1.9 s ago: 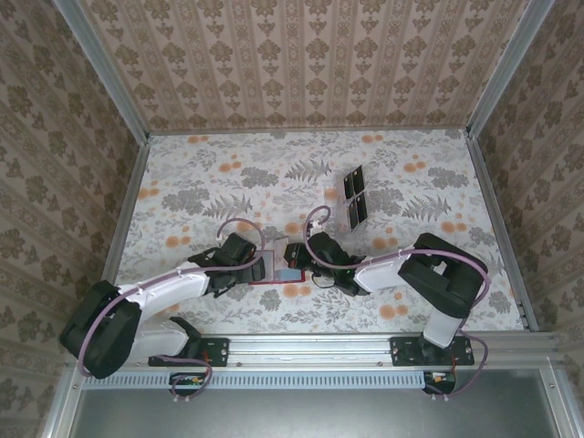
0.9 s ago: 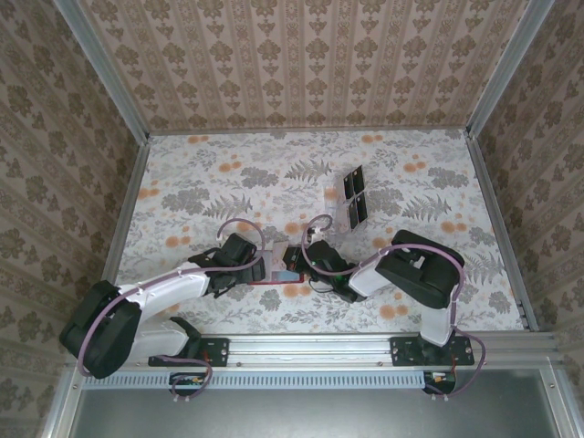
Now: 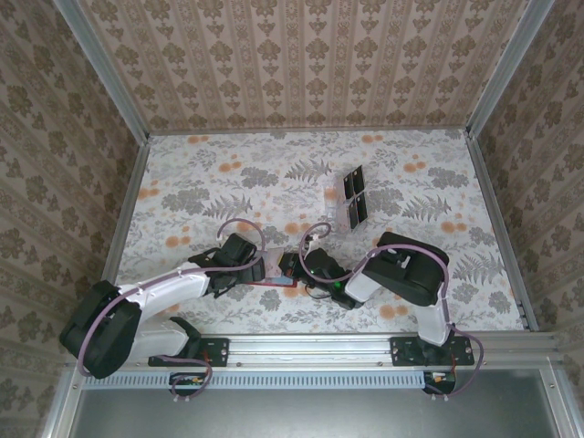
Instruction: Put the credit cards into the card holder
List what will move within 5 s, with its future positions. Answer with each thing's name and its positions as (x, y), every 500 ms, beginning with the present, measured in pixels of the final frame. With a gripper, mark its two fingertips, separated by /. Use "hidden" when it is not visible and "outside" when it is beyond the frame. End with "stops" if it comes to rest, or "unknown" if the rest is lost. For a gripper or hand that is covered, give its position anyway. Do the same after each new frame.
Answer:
pale pink credit card: (275, 262) (273, 262) (272, 263) (270, 265) (268, 269) (266, 270) (263, 270) (268, 270) (277, 270) stops
robot's left gripper: (225, 271)/(256, 268) (219, 274)/(250, 270) (211, 273)/(242, 267) (210, 279)/(241, 271) (210, 279)/(240, 271) (210, 279)/(240, 271) (210, 279)/(241, 270) (214, 275)/(245, 267) (217, 273)/(248, 266) (222, 272)/(253, 266) (222, 271)/(253, 266)
robot's right gripper: (280, 259)/(280, 259) (279, 259)/(279, 259) (278, 259)/(279, 259) (275, 260)/(275, 261) (274, 266)/(274, 266) (271, 266)/(271, 266) (262, 262)/(268, 265) (267, 257)/(279, 262) (276, 258)/(291, 260) (289, 258)/(294, 258) (292, 260)/(295, 260)

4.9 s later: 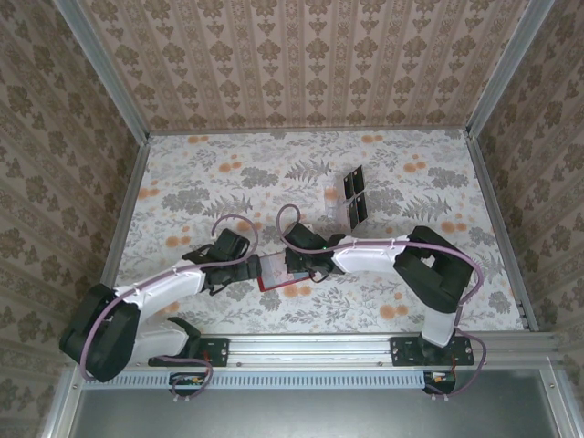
pale pink credit card: (278, 270) (273, 273) (267, 276) (265, 277) (263, 277) (262, 277) (268, 275) (274, 273) stops
robot's left gripper: (222, 271)/(253, 266) (222, 271)/(253, 266) (222, 271)/(253, 267) (218, 266)/(249, 259) (214, 275)/(245, 270) (214, 276)/(246, 270) (214, 274)/(245, 268) (218, 272)/(249, 267) (231, 257)/(262, 256) (233, 257)/(264, 258) (233, 259)/(264, 261)
robot's right gripper: (292, 260)/(295, 259) (287, 261)/(289, 261) (278, 266)/(279, 266) (274, 267)/(276, 267) (273, 268)/(275, 268) (266, 269)/(267, 269) (274, 267)/(276, 267) (291, 265)/(291, 265) (294, 265)/(295, 265) (293, 265)/(294, 265) (291, 269)/(291, 269)

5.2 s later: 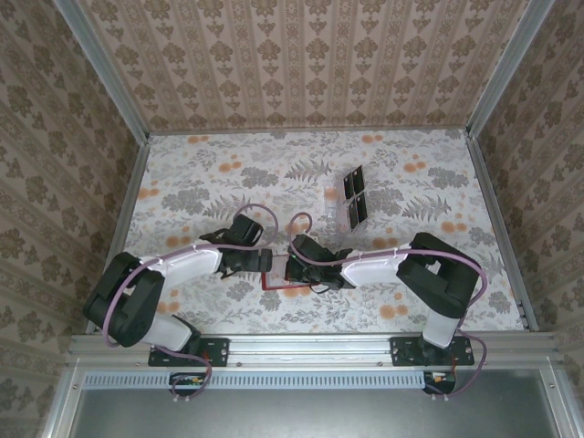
robot's left gripper: (233, 259)/(264, 261) (233, 259)/(264, 261) (231, 256)/(261, 257) (228, 258)/(259, 257) (227, 263)/(258, 262) (227, 263)/(258, 262) (227, 262)/(257, 261) (223, 255)/(254, 252) (225, 264)/(255, 260) stops
robot's right gripper: (289, 269)/(290, 269) (284, 269)/(285, 269) (284, 263)/(287, 264) (287, 263)/(287, 263) (285, 263)/(286, 264) (282, 264)/(282, 264) (278, 263)/(279, 263) (282, 252)/(296, 253) (287, 258)/(302, 257) (286, 260)/(301, 259) (281, 261)/(297, 261)

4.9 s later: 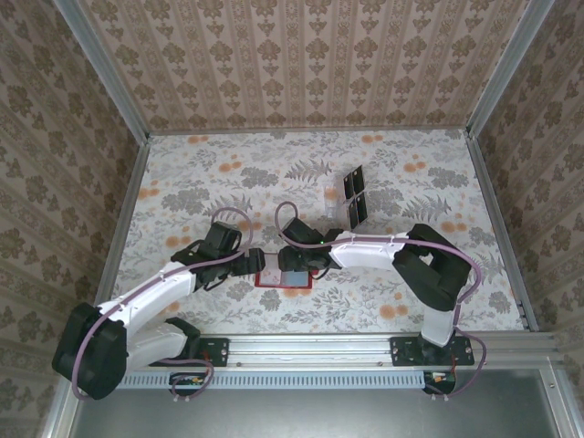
robot's left gripper: (228, 264)/(258, 260) (234, 268)/(264, 266) (246, 270)/(274, 272) (255, 268)/(284, 271) stops

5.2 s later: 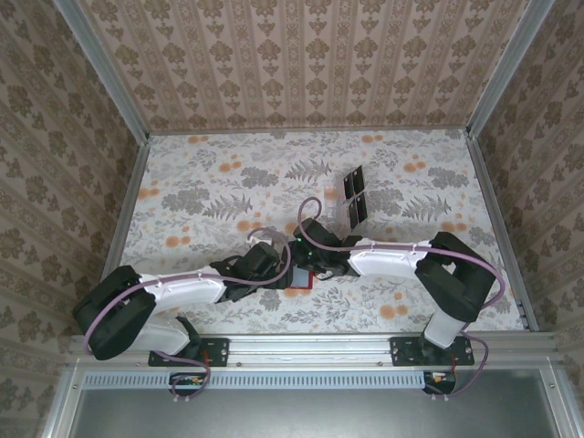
red card holder: (285, 271) (285, 271) (285, 271) (285, 271) (279, 273) (271, 276) (271, 276) (269, 276) (281, 272) (287, 269) (287, 269)
robot's left gripper: (255, 269)/(285, 271) (255, 269)/(285, 272) (255, 269)/(285, 272) (253, 269)/(283, 271) (221, 262)/(252, 256) (212, 266)/(243, 259) (203, 260)/(234, 250) (206, 261)/(237, 252) (213, 260)/(244, 252) (218, 259)/(248, 251) (221, 261)/(252, 255)
robot's right gripper: (286, 256)/(301, 260) (289, 256)/(303, 261) (287, 256)/(302, 261) (280, 256)/(294, 261) (263, 260)/(278, 264) (252, 265)/(267, 268) (250, 270)/(266, 273) (248, 271)/(264, 273) (265, 266)/(282, 268) (263, 257)/(280, 258) (322, 211)/(336, 214)

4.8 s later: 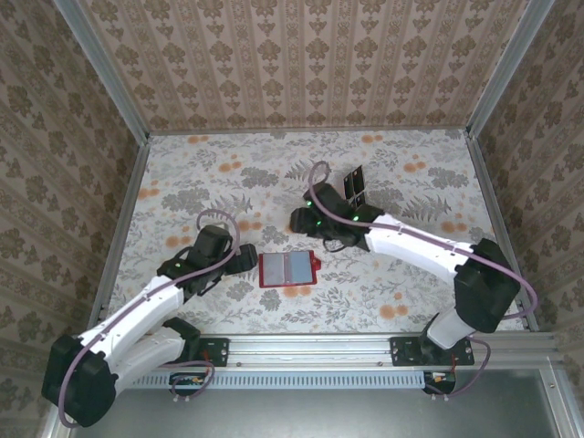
pale pink credit card: hidden (342, 217) (342, 217) (338, 217) (336, 217) (336, 215) hidden (292, 263) stops
robot's left gripper: (220, 260)/(250, 253) (223, 263)/(254, 259) (223, 262)/(254, 258) (224, 262)/(254, 258) (224, 262)/(254, 258) (224, 262)/(254, 258) (224, 262)/(254, 258) (226, 263)/(256, 260) (232, 269)/(263, 269) (238, 265)/(269, 267) (231, 271)/(263, 271)
robot's right gripper: (295, 222)/(311, 225) (336, 208)/(346, 208) (340, 212)/(350, 211) (339, 214)/(345, 213) (340, 212)/(343, 212) (340, 212)/(341, 212) (338, 198)/(338, 198) (297, 250)/(297, 250) (300, 259)/(300, 259) stops

